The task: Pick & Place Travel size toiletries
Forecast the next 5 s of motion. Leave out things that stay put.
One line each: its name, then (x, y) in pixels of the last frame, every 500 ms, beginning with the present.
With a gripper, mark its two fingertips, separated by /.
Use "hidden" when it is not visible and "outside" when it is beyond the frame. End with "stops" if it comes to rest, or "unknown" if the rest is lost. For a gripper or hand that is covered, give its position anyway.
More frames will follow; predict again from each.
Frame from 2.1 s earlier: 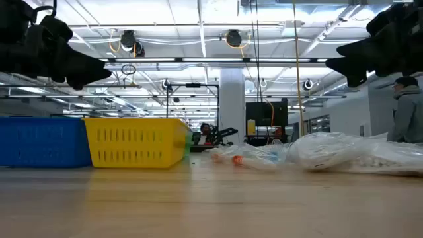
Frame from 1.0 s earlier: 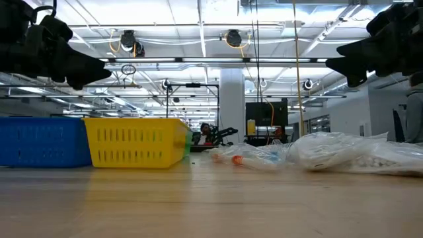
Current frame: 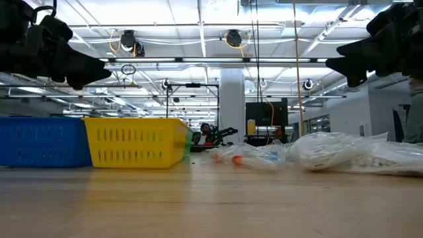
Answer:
robot's right gripper: (340, 70)/(329, 79) (340, 70)/(329, 79) (340, 70)/(329, 79) (340, 70)/(329, 79) (340, 70)/(329, 79) (340, 69)/(329, 78) (344, 11)/(331, 29) (346, 5)/(333, 24) (314, 31)/(312, 47) (349, 99)/(351, 103) (387, 147)/(389, 148)

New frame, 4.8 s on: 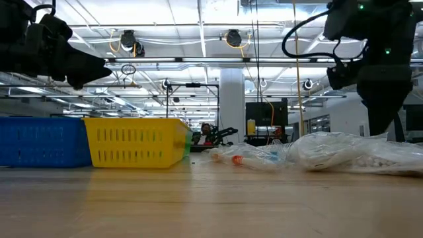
small clear bag of white toiletries: (382, 146) (382, 146) (358, 113) (334, 79) (292, 37) (255, 44) (225, 46) (206, 46) stops
robot's left gripper: (113, 73)/(107, 65) (113, 73)/(107, 65) (113, 73)/(107, 65) (113, 73)/(107, 65) (113, 71)/(108, 60) (118, 57)/(115, 45) (147, 71)/(149, 62) (175, 50)/(177, 42) (205, 42)/(208, 33) (203, 46)/(209, 41) (205, 44)/(210, 40)
robot's right gripper: (377, 134)/(379, 135) (400, 151)/(400, 151) (397, 134)/(397, 134) (342, 75)/(341, 75) (288, 24)/(287, 25) (261, 46)/(261, 47) (220, 49)/(220, 50) (210, 45)/(210, 46) stops

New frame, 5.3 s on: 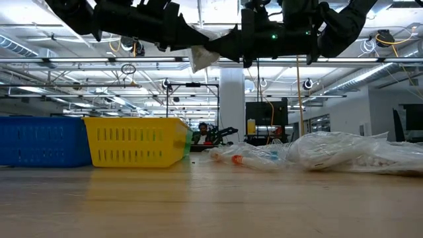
small clear bag of white toiletries: (204, 48) (200, 48) (161, 70) (119, 94) (107, 116) hidden hidden hidden hidden hidden hidden
robot's left gripper: (206, 42)/(209, 40) (204, 39)/(205, 39) (157, 38)/(157, 38) (118, 88)/(120, 88) (115, 115)/(118, 116) (110, 113)/(123, 119) (129, 93)/(139, 100) (141, 46)/(144, 40) (128, 40)/(126, 27) (129, 43)/(127, 30) (129, 42)/(127, 31)
robot's right gripper: (208, 46)/(209, 47) (209, 55)/(210, 57) (233, 57)/(239, 62) (242, 57)/(248, 62) (242, 58)/(249, 63) (242, 58)/(249, 63) (242, 59)/(249, 64) (245, 62)/(247, 68) (309, 84)/(298, 96) (334, 145)/(315, 144) (333, 144)/(315, 145)

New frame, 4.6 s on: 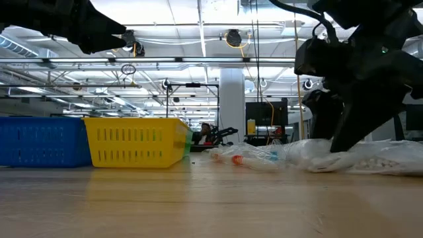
clear bag of white floss picks: (327, 155) (327, 154) (324, 151) (316, 126) (294, 75) (260, 49) (241, 40) (229, 41) (221, 43) stops
robot's left gripper: (129, 43)/(127, 30) (129, 42)/(127, 31) (129, 42)/(127, 31) (129, 42)/(127, 30) (129, 42)/(127, 30) (129, 42)/(127, 30) (129, 42)/(127, 30) (141, 38)/(139, 19) (167, 40)/(168, 17) (194, 32)/(198, 1) (211, 53)/(219, 21)
robot's right gripper: (334, 148)/(316, 148) (332, 144)/(315, 145) (324, 144)/(317, 144) (314, 122)/(311, 122) (290, 59)/(290, 60) (259, 37)/(259, 37) (248, 25)/(248, 25) (234, 37)/(234, 37) (225, 39)/(225, 39) (225, 41)/(225, 41) (225, 43)/(225, 43)

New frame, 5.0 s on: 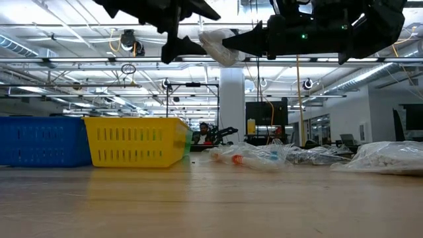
clear bag of white floss picks: (221, 46) (221, 47) (222, 48) (223, 48) (197, 50) (148, 66) (126, 97) hidden hidden hidden hidden
robot's left gripper: (211, 53)/(219, 21) (213, 53)/(220, 29) (215, 47)/(216, 46) (217, 44)/(217, 43) (196, 42)/(197, 41) (130, 52)/(130, 52) (117, 84)/(117, 84) (108, 123)/(108, 123) (106, 124)/(104, 134) (112, 109)/(107, 127) (118, 85)/(117, 95)
robot's right gripper: (225, 43)/(225, 43) (225, 43)/(225, 43) (225, 44)/(225, 44) (234, 33)/(237, 42) (258, 34)/(259, 47) (262, 35)/(263, 47) stops

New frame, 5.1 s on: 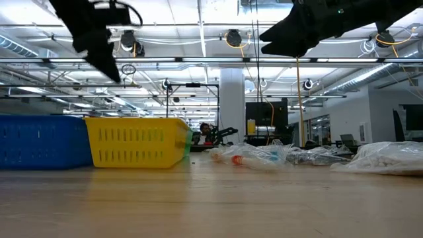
clear bag of cotton swabs: (387, 159) (387, 159) (387, 159) (387, 159) (384, 158) (366, 158) (349, 157) (348, 156) (341, 142) (292, 89) (233, 28)
robot's left gripper: (120, 74)/(122, 80) (135, 38)/(138, 29) (135, 28)/(137, 20) (136, 28)/(137, 20) (136, 27)/(137, 19) (136, 27)/(137, 19) (136, 28)/(137, 20) (136, 28)/(137, 20) (136, 28)/(137, 20) (136, 26)/(137, 16) (142, 23)/(144, 4)
robot's right gripper: (262, 37)/(263, 49) (276, 23)/(272, 41) (346, 83)/(328, 95) outside outside (346, 93)/(327, 138) (347, 142)/(324, 148) (353, 149)/(336, 151) (346, 141)/(342, 142) (274, 45)/(274, 46) (236, 26)/(236, 26)

